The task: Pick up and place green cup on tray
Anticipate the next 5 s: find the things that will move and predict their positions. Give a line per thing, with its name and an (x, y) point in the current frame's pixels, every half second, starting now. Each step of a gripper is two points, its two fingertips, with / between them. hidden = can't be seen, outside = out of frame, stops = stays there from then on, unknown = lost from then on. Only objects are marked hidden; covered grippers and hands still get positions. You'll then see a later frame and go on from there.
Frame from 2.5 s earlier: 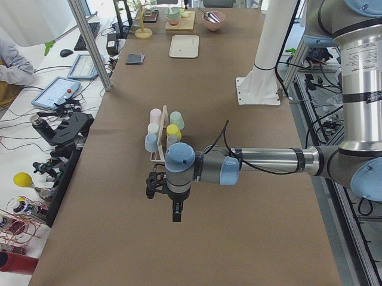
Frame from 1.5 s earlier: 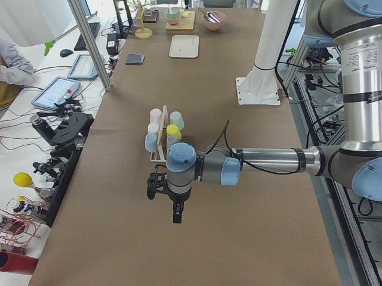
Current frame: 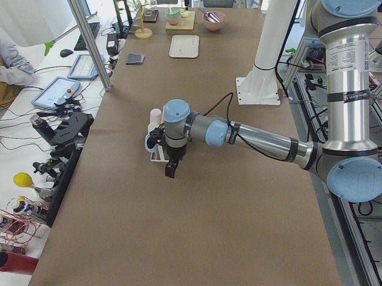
robot's left gripper: (172, 177)/(180, 161) (165, 145)/(177, 133) (166, 130)/(180, 122) (155, 116)/(173, 116) (164, 111)/(181, 114) (173, 106)/(190, 110) (177, 102)/(193, 107) (180, 102)/(196, 107) (179, 102)/(194, 108) (179, 106)/(193, 112) (179, 109)/(192, 116)
robot's right gripper: (188, 10)/(189, 5) (186, 11)/(187, 6) (184, 18)/(185, 13) (187, 26)/(187, 22) (189, 31)/(189, 27) (188, 34)/(187, 29) (188, 36)/(187, 32) (187, 37)/(187, 33) stops

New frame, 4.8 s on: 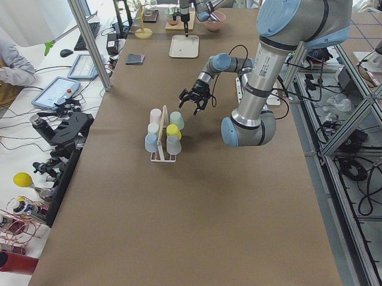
green cup: (177, 120) (177, 120) (177, 120) (177, 120) (177, 120) (177, 120) (177, 121) (178, 115) (179, 107) (180, 99) (182, 92)
cream rectangular tray: (184, 46) (185, 46) (186, 46) (181, 51) (175, 58) (170, 64) (169, 73) (171, 78) (173, 83) (175, 87) (175, 89)
robot's left gripper: (180, 108)/(193, 115) (177, 112)/(191, 119) (175, 114)/(188, 121) (173, 114)/(185, 122) (171, 116)/(183, 124) (169, 118)/(181, 126) (169, 120)/(179, 126) (168, 118)/(177, 124) (169, 105)/(179, 112) (172, 98)/(183, 105) (181, 97)/(189, 100)
robot's right gripper: (187, 37)/(187, 35) (188, 37)/(188, 36) (187, 35)/(187, 35) (180, 29)/(180, 29) (171, 30)/(171, 29) (171, 48)/(171, 47) (174, 60)/(174, 60) (174, 65)/(174, 65) (177, 70)/(177, 70) stops

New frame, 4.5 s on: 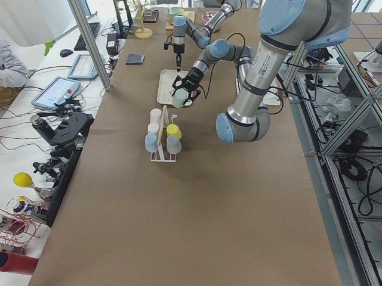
green cup: (180, 98) (182, 91) (180, 83) (175, 73) (171, 73) (168, 76) (165, 79) (163, 82) (165, 82) (168, 82) (171, 82)
robot's left gripper: (173, 97)/(184, 105) (181, 96)/(188, 100) (178, 89)/(182, 86) (172, 79)/(176, 73) (169, 81)/(173, 74) (167, 84)/(170, 77) (162, 85)/(166, 79) (161, 90)/(164, 83) (162, 91)/(165, 84) (166, 89)/(168, 82) (168, 89)/(171, 82)
robot's right gripper: (178, 72)/(178, 72) (178, 72)/(178, 72) (172, 63)/(173, 61) (164, 45)/(166, 43) (168, 33)/(169, 30) (177, 22)/(175, 15) (184, 15)/(182, 7) (188, 6)/outside (192, 4)/outside (191, 7)/(191, 2) (189, 7)/(190, 2)

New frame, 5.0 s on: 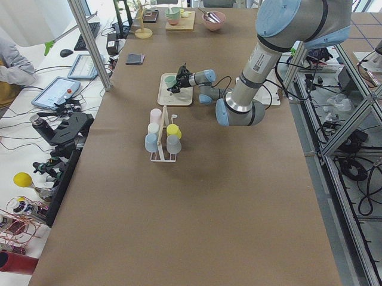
robot's left gripper: (168, 89)/(171, 82) (170, 89)/(174, 80) (174, 84)/(180, 75) (174, 80)/(181, 72) (166, 84)/(175, 77) (153, 81)/(162, 74) (133, 97)/(142, 88) (122, 139)/(129, 125) (150, 176)/(152, 158) (172, 204)/(174, 182) (179, 211)/(179, 188)

